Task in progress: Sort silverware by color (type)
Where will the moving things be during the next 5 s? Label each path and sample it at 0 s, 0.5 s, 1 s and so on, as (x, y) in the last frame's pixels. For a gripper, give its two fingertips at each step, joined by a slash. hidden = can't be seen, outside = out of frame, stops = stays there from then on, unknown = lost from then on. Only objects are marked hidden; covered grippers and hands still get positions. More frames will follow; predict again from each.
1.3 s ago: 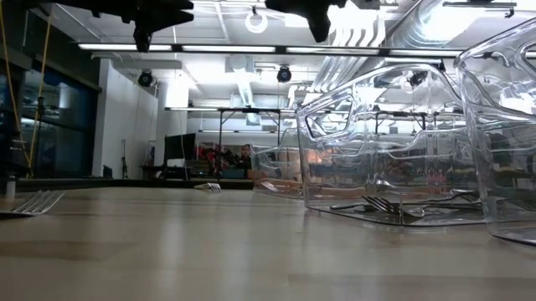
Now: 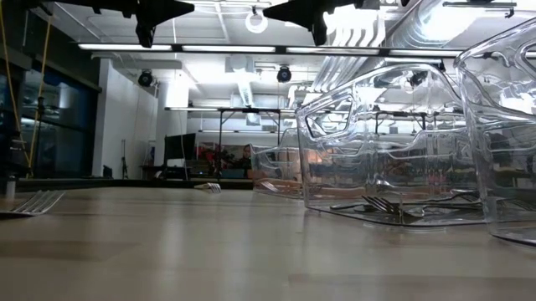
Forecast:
fork with cream handle: (208, 187) (208, 187) (208, 187) (208, 187) (205, 187) (203, 187) (194, 187) (174, 188) stops
robot's left gripper: (194, 7)/outside (199, 37)/(201, 29) (198, 132)/(204, 129) (198, 170)/(204, 168) (204, 175)/(211, 173) (215, 180)/(222, 177) (202, 188)/(209, 186) (185, 190)/(193, 190) (184, 139)/(192, 139) (173, 159)/(181, 159) (168, 183)/(176, 184)
robot's right gripper: outside/(264, 11) outside/(265, 15) (262, 2)/(266, 18) (264, 9)/(268, 25) (265, 11)/(268, 26) (267, 20)/(271, 34) (267, 20)/(271, 34) (267, 20)/(271, 34) (267, 20)/(271, 34) (268, 21)/(271, 35) (268, 25)/(272, 38)

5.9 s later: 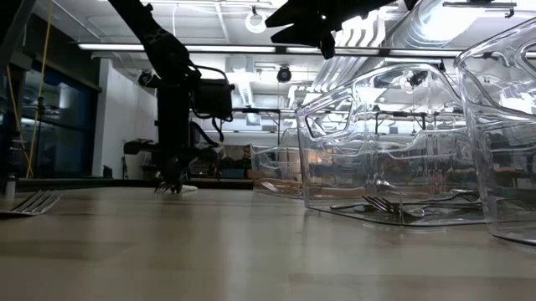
fork with cream handle: (175, 188) (184, 107) (190, 68) (196, 28) (209, 20) (223, 19) (237, 19) (250, 20) (283, 21) (329, 22) hidden
robot's left gripper: (172, 192)/(173, 192) (187, 114)/(188, 114) (202, 12)/(202, 12) (205, 21)/(205, 21) (222, 13)/(222, 13) (254, 10)/(254, 10) (254, 13)/(254, 13) (254, 16)/(254, 13) (209, 16)/(209, 3) outside outside
robot's right gripper: (268, 26)/(272, 39) (266, 21)/(271, 35) outside/(264, 6) outside/(264, 2) outside outside/(247, 1) outside outside (286, 8)/(287, 10) outside outside

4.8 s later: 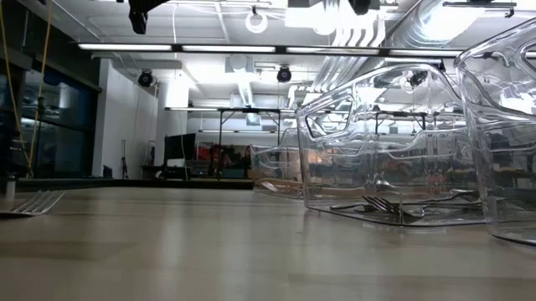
robot's right gripper: outside outside outside outside outside outside outside (501, 17)/(481, 46) (309, 22)/(312, 48) outside/(299, 17) outside/(300, 19)

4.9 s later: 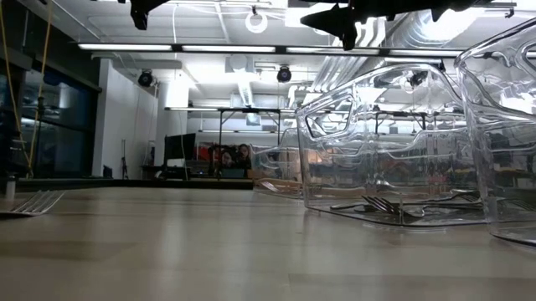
robot's left gripper: outside outside outside (184, 5)/outside (161, 42)/(161, 25) (67, 93)/(74, 74) outside outside outside outside outside
robot's right gripper: outside/(300, 19) outside/(300, 19) (300, 3)/(300, 24) (300, 8)/(301, 27) (301, 16)/(303, 35) (303, 22)/(304, 40) (305, 32)/(307, 49) (308, 39)/(310, 56) (311, 46)/(312, 62) (312, 51)/(314, 66) (312, 51)/(314, 66)

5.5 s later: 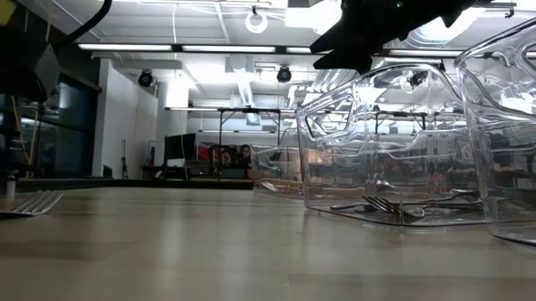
fork with white handle: hidden (30, 201) (55, 199) (55, 199) (55, 199) (55, 199) (55, 199) (53, 191) (51, 181) (49, 171) (149, 60)
robot's left gripper: outside (22, 201)/(22, 201) (70, 191)/(70, 191) (99, 130)/(99, 130) (84, 153)/(97, 149) (78, 169)/(102, 168) (85, 189)/(106, 189) (91, 197)/(109, 195) (86, 196)/(89, 196) (101, 176)/(101, 176) (194, 50)/(194, 50)

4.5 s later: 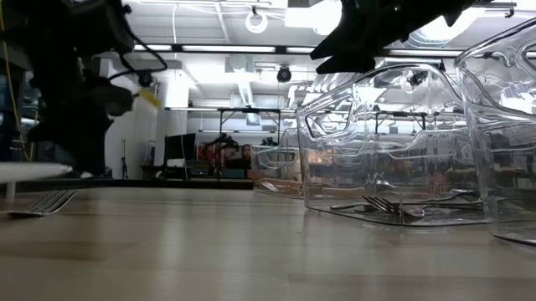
fork with white handle: (49, 171) (149, 60) (191, 10) (201, 7) (219, 13) (241, 18) (251, 21) (253, 24) (270, 29) (310, 39) (328, 34)
robot's left gripper: (101, 176)/(101, 176) (194, 50)/(194, 50) outside outside outside (258, 3)/(258, 3) (262, 0)/(262, 0) (262, 1)/(262, 1) (250, 11)/(252, 1) (191, 18)/(192, 4) (181, 14)/(181, 3)
robot's right gripper: (312, 58)/(317, 71) (309, 52)/(316, 69) outside/(298, 5) outside/(298, 4) outside/(297, 13) (248, 5)/(252, 31) (240, 10)/(244, 30) (242, 20)/(243, 24) (257, 25)/(257, 27) (307, 43)/(307, 44) (331, 27)/(331, 29)

